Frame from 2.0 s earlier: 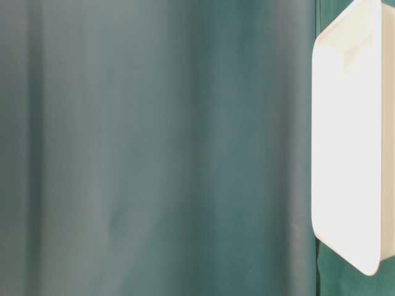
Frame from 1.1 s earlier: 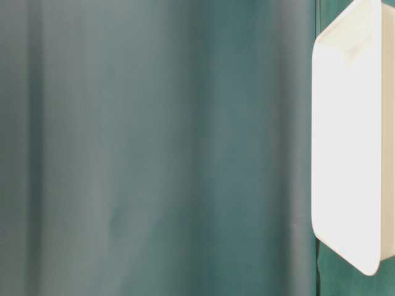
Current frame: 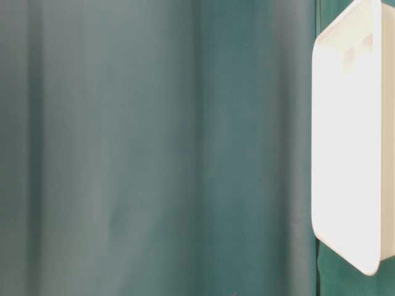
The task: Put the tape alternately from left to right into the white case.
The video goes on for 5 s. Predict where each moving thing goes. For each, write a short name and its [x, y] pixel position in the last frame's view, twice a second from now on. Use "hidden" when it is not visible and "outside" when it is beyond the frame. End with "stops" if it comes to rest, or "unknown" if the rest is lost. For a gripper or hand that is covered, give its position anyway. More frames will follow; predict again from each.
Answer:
robot's right gripper: outside outside [267, 7] [306, 11] [305, 13] [305, 9] outside outside outside outside outside

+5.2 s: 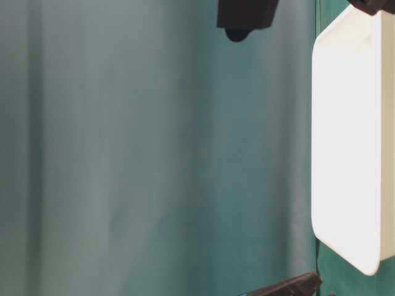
red tape roll: hidden hidden hidden hidden [381, 37] [340, 62] [321, 74] [312, 80] [330, 78] [348, 75] [352, 75]
robot's right gripper: outside outside outside outside [335, 19] [293, 64] [278, 65] [284, 72] [304, 70] stops

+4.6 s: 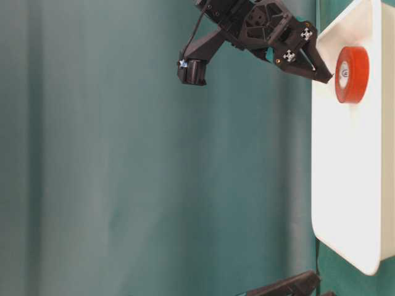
robot's left gripper: outside outside outside outside [308, 295] [305, 293] [323, 254] [353, 220] [391, 189] outside outside
robot's right gripper: [303, 69] [302, 70] [288, 79] [268, 74] [295, 45] [305, 34] [305, 34] [307, 32] [316, 23] [322, 17] [323, 16]

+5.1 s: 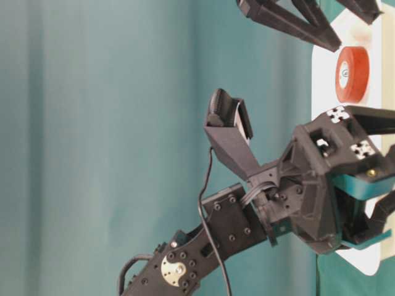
white tape roll: hidden hidden hidden hidden hidden [389, 157] [369, 160] [358, 149] [348, 139] [358, 130] [371, 126]
robot's left gripper: outside outside outside outside outside [364, 182] [330, 179] [294, 157] [314, 153] [312, 146] [312, 146]

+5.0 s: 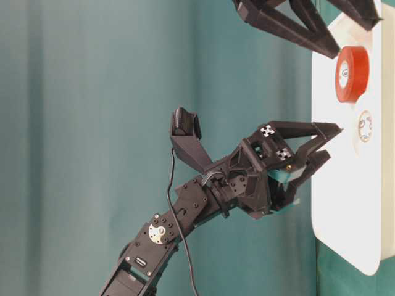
robot's left gripper: [312, 146] [310, 161] [312, 188] [313, 212] [325, 251] [321, 284] [319, 285] [319, 285] [318, 283] [317, 279] [317, 279]
robot's right gripper: [322, 22] [321, 22] [322, 22] [322, 21] [323, 21] [323, 20] [325, 19] outside outside outside outside

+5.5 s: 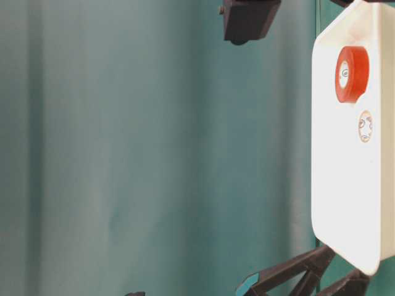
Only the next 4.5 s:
white tape roll: [371, 126] [371, 126] [371, 126] [371, 126] [371, 129] [371, 133] [371, 137] stops
yellow tape roll: hidden hidden hidden [341, 44] [349, 47] [359, 51] [370, 55] [373, 62] stops
robot's right gripper: outside outside outside [337, 24] [315, 40] [324, 45] [325, 45] [325, 45] [326, 45] [337, 47]

